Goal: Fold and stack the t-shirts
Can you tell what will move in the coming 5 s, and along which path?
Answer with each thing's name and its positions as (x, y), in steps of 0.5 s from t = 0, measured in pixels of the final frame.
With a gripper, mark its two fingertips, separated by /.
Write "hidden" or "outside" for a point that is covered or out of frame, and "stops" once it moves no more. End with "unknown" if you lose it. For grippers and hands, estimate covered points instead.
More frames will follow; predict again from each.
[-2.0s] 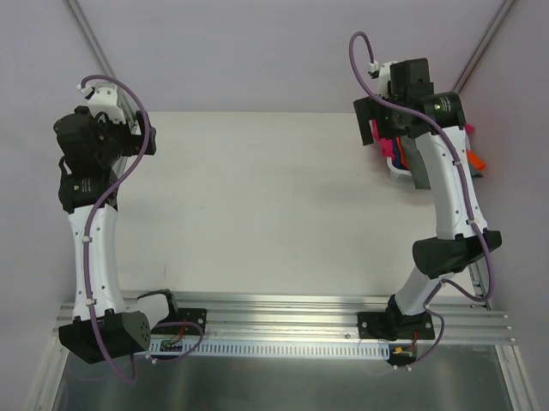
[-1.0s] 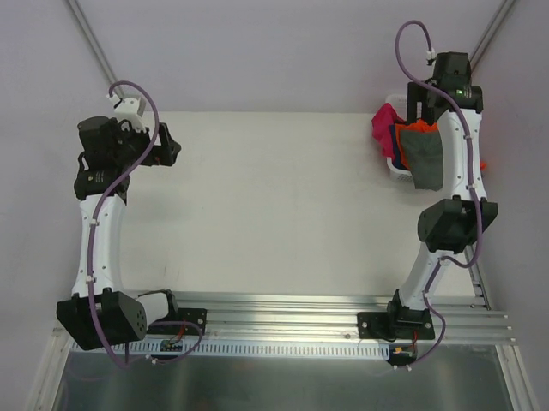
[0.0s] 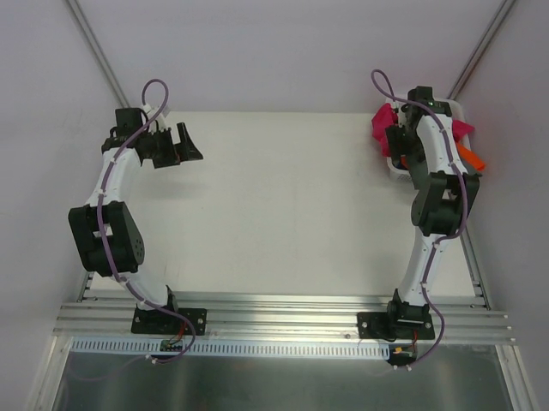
dark grey t-shirt: (436, 159) (428, 153) (307, 151) (248, 223) (245, 231) (246, 231) (246, 232) (243, 228) (226, 209) (203, 176) (200, 150)
robot's left gripper: (180, 162)/(202, 156) (184, 149)/(209, 147) (140, 120)/(171, 111) (179, 172)/(204, 168) (200, 214)/(219, 209) (192, 227)/(208, 220) (184, 232)/(200, 224) (194, 231)/(195, 230) (181, 157)/(181, 157) (193, 123)/(194, 123) (180, 53)/(181, 53)
robot's right gripper: (398, 165)/(420, 161) (416, 152)/(416, 152) (323, 124)/(324, 124) (326, 158)/(352, 152) (325, 144)/(351, 136) (327, 143)/(355, 135) (327, 143)/(354, 135) (324, 142)/(351, 134) (325, 140)/(352, 131) (323, 134)/(350, 125) (321, 134)/(347, 125)

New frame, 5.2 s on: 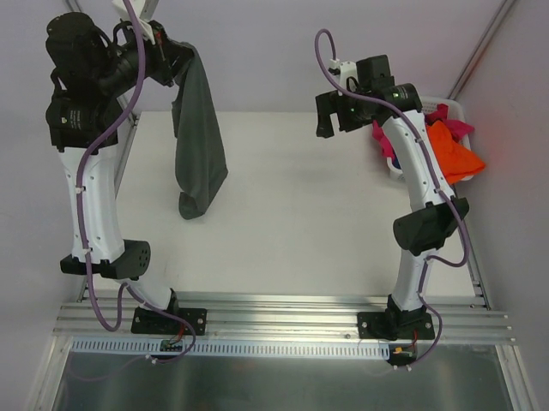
dark grey t-shirt: (199, 141) (242, 146) (266, 164) (269, 177) (255, 180) stops
robot's left gripper: (192, 47)/(193, 48) (217, 26)/(218, 27) (274, 35)/(275, 36) (193, 103)/(212, 114) (167, 114)/(200, 121) (156, 128)/(191, 134) (158, 126)/(192, 131) (158, 125)/(193, 130) (156, 124)/(191, 129) (144, 135)/(179, 138) (140, 171)/(169, 167)
robot's right gripper: (318, 134)/(344, 125) (340, 114)/(369, 110) (392, 95)/(424, 98) (367, 101)/(397, 102) (282, 191)/(300, 177) (293, 164)/(313, 157) (293, 195)/(312, 189) (277, 217)/(291, 199) (269, 212)/(281, 191) (253, 228)/(263, 208) (256, 226)/(264, 212)

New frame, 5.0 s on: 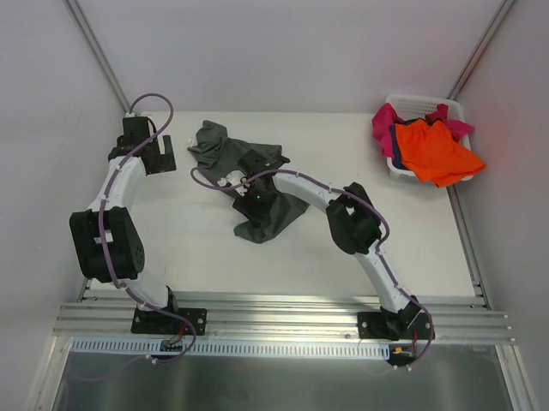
dark grey t-shirt: (252, 178) (275, 185) (298, 193) (296, 179) (296, 168) (299, 169) (300, 170) (300, 170) (299, 169) (289, 167) (285, 173)
robot's left gripper: (140, 171)/(169, 167) (131, 173)/(160, 166) (129, 167)/(156, 159) (130, 165)/(157, 156) (131, 166)/(158, 157) (133, 165)/(160, 157) (133, 167)/(161, 158) (133, 167)/(161, 159) stops
robot's right gripper: (257, 226)/(264, 212) (279, 180)/(279, 180) (294, 139)/(294, 139) (326, 95)/(326, 95) (323, 167)/(342, 151) (278, 187)/(288, 167) (274, 204)/(283, 185) (273, 211)/(280, 195) (282, 190)/(282, 190) (260, 137)/(260, 137) (293, 83)/(293, 83)

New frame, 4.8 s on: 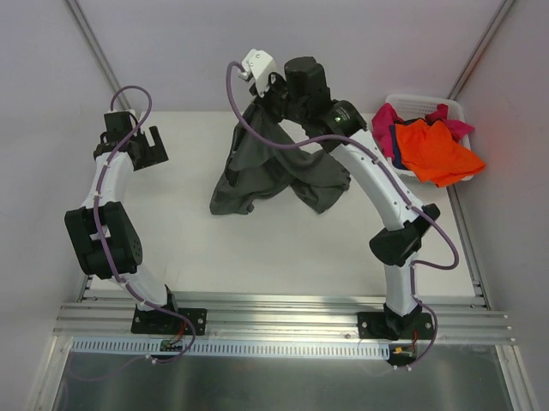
dark grey t-shirt: (274, 167) (297, 180) (313, 180) (313, 180) (313, 180) (313, 180) (313, 180) (313, 180) (313, 180) (316, 173) (314, 149)
robot's left gripper: (138, 167)/(165, 159) (138, 167)/(165, 159) (139, 168)/(166, 159) (139, 168)/(166, 159) (139, 172)/(167, 163) (141, 176)/(169, 169) (139, 183)/(168, 175) (139, 185)/(168, 177) (140, 184)/(169, 176) (143, 181)/(170, 172) (160, 164)/(184, 158)
robot's right gripper: (258, 101)/(258, 101) (353, 120)/(353, 120) (352, 165)/(371, 152) (264, 176)/(274, 156) (251, 198)/(260, 180) (240, 198)/(249, 182) (238, 203)/(246, 190) (239, 197)/(246, 187) (246, 192)/(246, 192) (265, 146)/(265, 146) (308, 42)/(308, 42)

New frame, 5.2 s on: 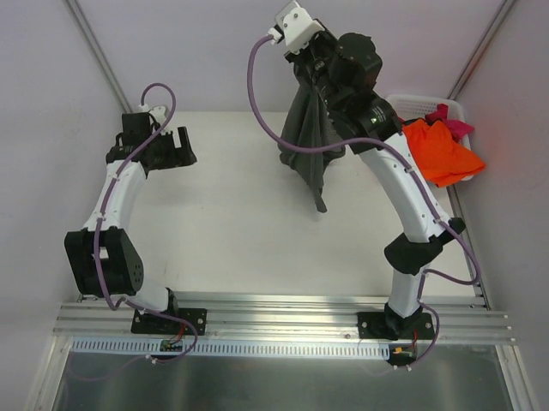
dark grey t-shirt: (311, 135) (293, 153) (282, 167) (295, 182) (287, 193) (298, 189) (316, 163) (292, 157) (269, 166) (276, 186) (281, 199)
robot's left gripper: (169, 162)/(195, 159) (163, 165)/(190, 165) (174, 171)/(197, 170) (161, 162)/(184, 158) (155, 158)/(180, 156) (152, 160)/(177, 157) (148, 164)/(172, 159) (149, 169)/(173, 163) (152, 170)/(175, 163) (171, 170)/(189, 164) (217, 178)/(230, 176)
robot's right gripper: (309, 25)/(309, 25) (279, 22)/(279, 22) (320, 51)/(320, 51) (302, 115)/(302, 115) (256, 111)/(256, 111) (344, 102)/(344, 102) (306, 66)/(306, 66) (255, 43)/(255, 43) (345, 85)/(345, 85) (329, 183)/(329, 183) (344, 167)/(344, 167)

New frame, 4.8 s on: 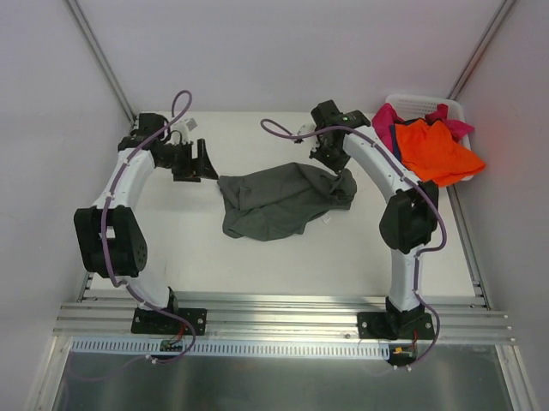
dark grey t-shirt: (281, 199) (281, 199) (281, 199) (281, 199) (281, 199) (282, 199) (282, 199) (276, 183) (272, 189) (260, 196) (256, 200)
robot's left gripper: (201, 179)/(217, 176) (224, 176)/(235, 174) (238, 181)/(248, 180) (240, 181)/(246, 180) (240, 183)/(247, 182) (242, 189)/(244, 188) (240, 187)/(241, 187) (218, 108)/(219, 108) (201, 129)/(202, 129) (201, 138)/(202, 138) (202, 139)/(203, 140)
robot's right gripper: (338, 172)/(338, 172) (343, 168)/(343, 168) (343, 168)/(343, 168) (342, 171)/(342, 171) (341, 168)/(341, 168) (342, 168)/(342, 168) (343, 167)/(343, 167) (347, 132)/(347, 132) (364, 151)/(364, 151) (295, 179)/(297, 177) (297, 201)/(308, 189)

